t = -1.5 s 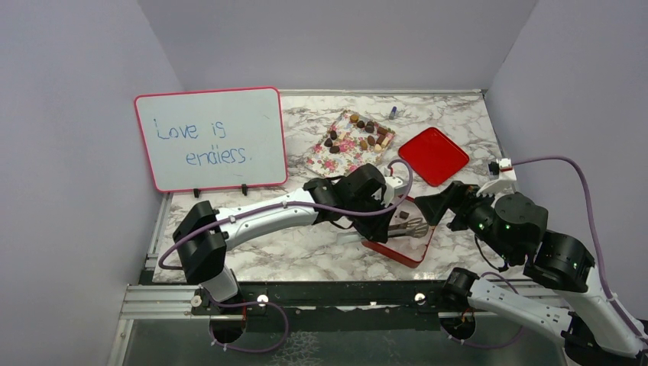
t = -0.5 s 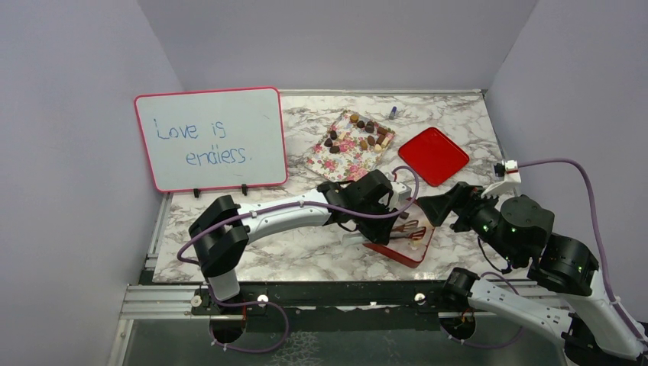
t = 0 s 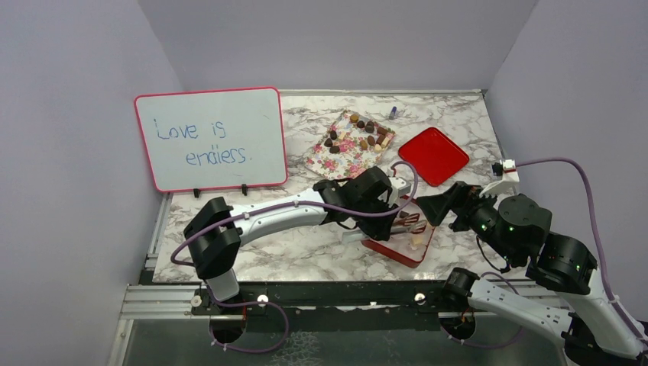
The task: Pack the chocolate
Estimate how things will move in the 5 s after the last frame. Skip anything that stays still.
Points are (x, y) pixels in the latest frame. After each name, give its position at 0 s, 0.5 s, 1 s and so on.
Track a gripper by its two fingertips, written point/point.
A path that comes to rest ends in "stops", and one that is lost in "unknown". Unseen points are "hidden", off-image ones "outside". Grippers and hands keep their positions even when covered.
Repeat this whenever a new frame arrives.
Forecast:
metal tongs: (383, 230) (373, 201) (362, 173) (356, 157) (354, 160) (354, 159) (353, 157) (353, 155) (350, 175) (348, 173) (354, 158)
robot's left gripper: (381, 231)/(388, 238) (366, 199)/(374, 205) (340, 165)/(349, 168) (346, 160)/(355, 163) (343, 166)/(353, 170) (343, 161)/(351, 164) (347, 162)/(353, 165) (349, 158)/(355, 160) (351, 178)/(357, 180) (340, 171)/(348, 174) (347, 160)/(355, 163)
robot's right gripper: (418, 198)/(444, 199) (418, 195)/(443, 196) (414, 199)/(440, 199) (414, 200)/(440, 200) (414, 200)/(440, 200) (413, 201)/(439, 201) (419, 203)/(444, 204) (421, 207)/(447, 209) (428, 207)/(452, 209) (430, 206)/(455, 208) (433, 206)/(457, 207)

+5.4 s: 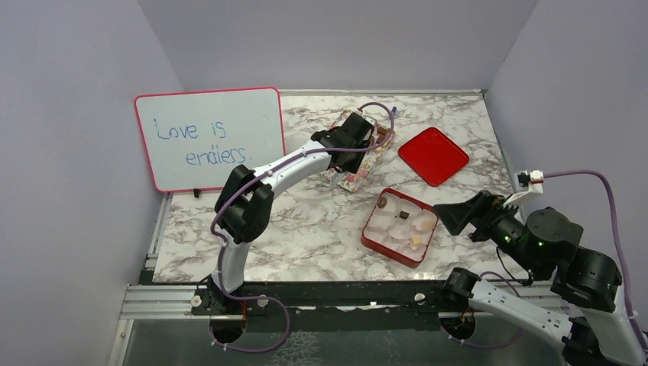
metal tongs: (352, 160) (352, 162) (351, 162) (350, 176) (356, 203) (359, 219) (361, 225) (363, 224) (364, 217) (362, 195) (341, 165)
caramel-coloured chocolate: hidden hidden hidden (375, 157) (388, 191) (393, 213) (394, 224) (394, 229) stops
robot's left gripper: (346, 163)/(354, 167) (348, 164)/(354, 167) (345, 166)/(351, 168) (344, 172)/(350, 175) (350, 200)/(356, 204) (357, 221)/(362, 225) (359, 231)/(363, 235) (362, 230)/(367, 236) (363, 224)/(369, 230) (365, 198)/(372, 203) (342, 169)/(350, 172)
robot's right gripper: (435, 205)/(459, 207) (436, 205)/(459, 207) (436, 205)/(459, 207) (436, 205)/(459, 207) (436, 205)/(459, 207) (436, 204)/(460, 206) (435, 203)/(460, 205) (439, 200)/(463, 202) (438, 201)/(462, 203) (429, 206)/(454, 208) (419, 210)/(445, 211)

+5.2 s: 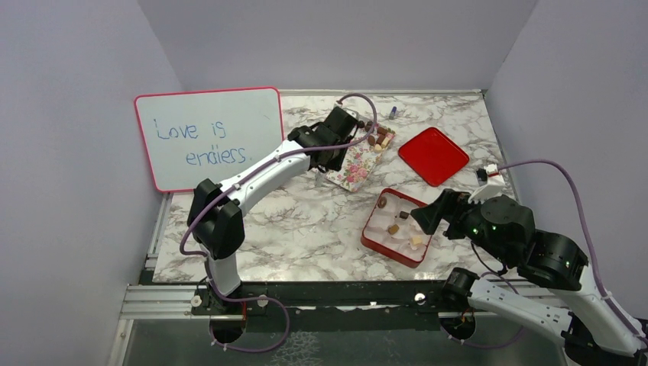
metal tongs: (334, 155) (323, 151) (322, 151) (325, 155) (326, 158) (326, 158) (326, 159) (333, 169) (353, 199) (356, 214) (356, 223)
dark oval chocolate: hidden hidden hidden hidden hidden hidden hidden hidden (386, 185) (389, 204) (386, 216)
robot's left gripper: (327, 160)/(335, 163) (316, 161)/(326, 164) (316, 159)/(327, 161) (318, 165)/(329, 167) (322, 166)/(331, 168) (322, 166)/(331, 168) (322, 165)/(331, 167) (331, 167)/(339, 169) (350, 200)/(358, 205) (354, 221)/(361, 228) (352, 225)/(359, 231)

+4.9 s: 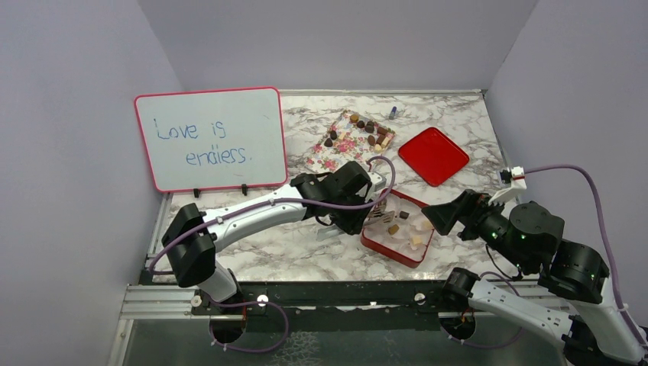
metal tongs: (356, 222) (356, 223) (356, 223) (355, 223) (358, 211) (360, 181) (361, 154) (364, 150) (361, 154) (357, 157) (354, 160)
robot's left gripper: (353, 225)/(360, 231) (352, 222)/(359, 229) (352, 221)/(359, 227) (351, 220)/(359, 228) (352, 217)/(360, 224) (360, 175)/(369, 180) (356, 154)/(365, 158) (354, 154)/(363, 157) (353, 158)/(363, 162) (353, 160)/(362, 163) (348, 162)/(358, 165)

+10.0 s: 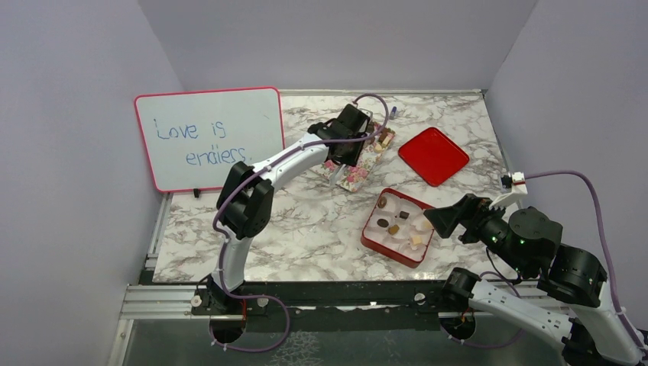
metal tongs: (351, 158) (354, 158) (354, 157) (351, 158) (349, 187) (361, 214) (373, 236) (377, 247) (379, 251) stops
brown oval chocolate: (371, 140) hidden hidden hidden (377, 170) (397, 203) (414, 230) (417, 244) (419, 248) (418, 250) (416, 253)
robot's left gripper: (346, 159)/(354, 162) (349, 160)/(357, 164) (352, 159)/(359, 161) (346, 161)/(353, 163) (348, 189)/(354, 192) (364, 220)/(370, 224) (373, 242)/(378, 247) (375, 252)/(380, 257) stops

